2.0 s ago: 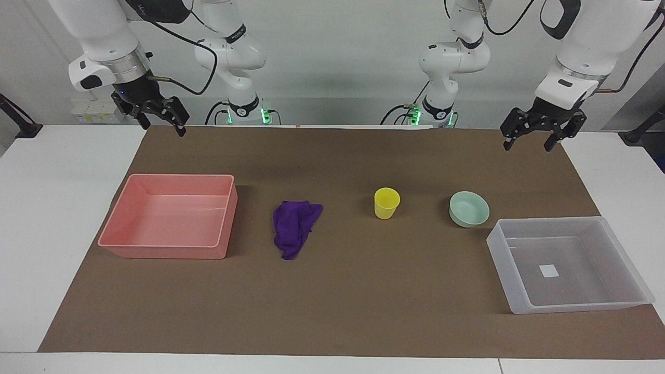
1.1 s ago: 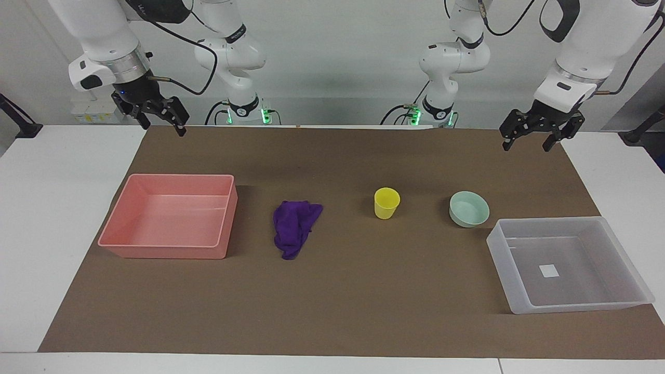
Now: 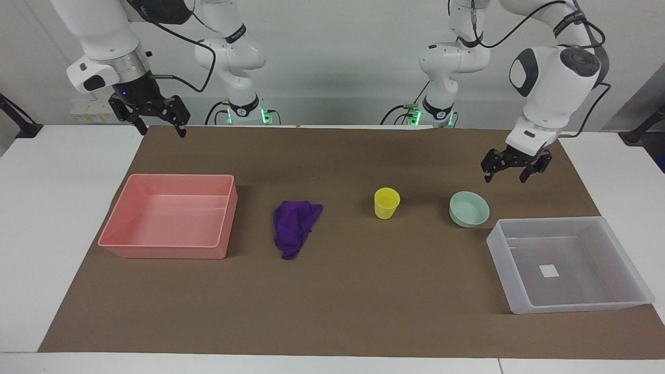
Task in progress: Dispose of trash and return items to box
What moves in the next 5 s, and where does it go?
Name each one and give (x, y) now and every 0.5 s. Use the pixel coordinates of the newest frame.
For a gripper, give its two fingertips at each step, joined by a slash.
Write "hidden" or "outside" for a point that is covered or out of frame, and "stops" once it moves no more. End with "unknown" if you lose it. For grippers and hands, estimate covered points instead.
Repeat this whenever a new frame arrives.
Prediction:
purple cloth: (295, 226) (295, 226) (295, 226) (295, 226) (295, 226) (295, 227) (289, 230) (283, 219) (259, 198) (219, 191) (175, 197)
pale green bowl: (469, 209) (469, 209) (469, 209) (469, 209) (463, 206) (494, 202) (541, 226) (566, 261) (560, 272) (555, 275) (555, 275)
robot's left gripper: (489, 180)/(522, 180) (479, 199)/(508, 198) (472, 208)/(499, 207) (472, 211)/(488, 211) (476, 210)/(477, 210) (508, 205)/(509, 205) (558, 227)/(559, 227) (584, 261)/(585, 261) (573, 271)/(574, 271) (568, 275)/(572, 274) (566, 262)/(594, 260)
robot's right gripper: (146, 132)/(182, 135) (185, 160)/(220, 162) (237, 196)/(270, 198) (264, 216)/(294, 216) (281, 223)/(309, 221) (280, 222)/(305, 221) (286, 220)/(290, 220) (284, 205)/(287, 206) (266, 177)/(269, 178) (220, 172)/(224, 172) (170, 176)/(174, 177)

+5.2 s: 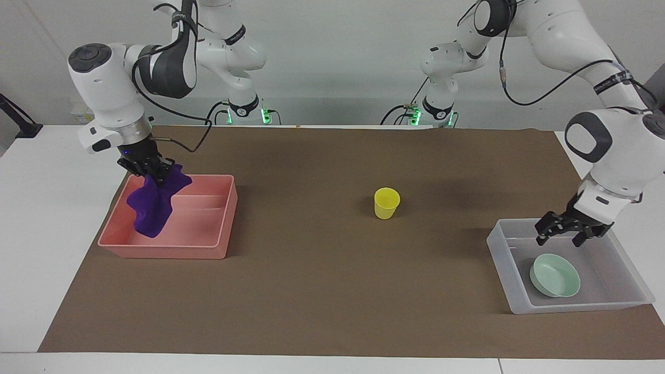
purple cloth: (155, 201) (170, 214) (179, 219) (186, 220) stops
yellow cup: (387, 203) (387, 203) (387, 203) (387, 203) (387, 204) (403, 210) (459, 213) (527, 227) (560, 250) (561, 264) (556, 267)
robot's left gripper: (543, 243)/(576, 244) (465, 215)/(497, 217) (406, 209)/(433, 210) (391, 202)/(413, 205) (392, 206)/(400, 207) (406, 209)/(407, 209) (468, 214)/(469, 214) (544, 223)/(545, 223) (585, 249)/(586, 249) (573, 264)/(573, 264) (565, 266)/(574, 265)
robot's right gripper: (157, 185)/(160, 185) (171, 204)/(174, 204) (180, 206)/(183, 206) (174, 209)/(192, 211) (169, 201)/(199, 205) (183, 188)/(214, 194) (166, 161)/(200, 168) (148, 130)/(184, 138) (136, 124)/(172, 130) (141, 118)/(177, 124) (144, 121)/(180, 126)

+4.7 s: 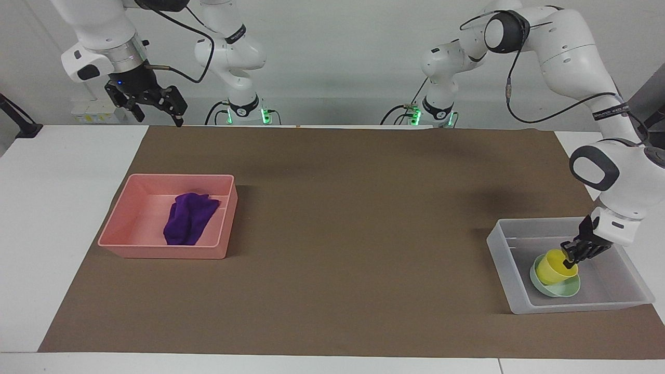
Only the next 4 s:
robot's left gripper: (569, 266)/(570, 266) (563, 265)/(581, 263) (532, 227)/(565, 228) (506, 193)/(542, 196) (504, 161)/(542, 165) (502, 141)/(541, 145) (503, 134)/(541, 138) (504, 135)/(542, 139) unknown

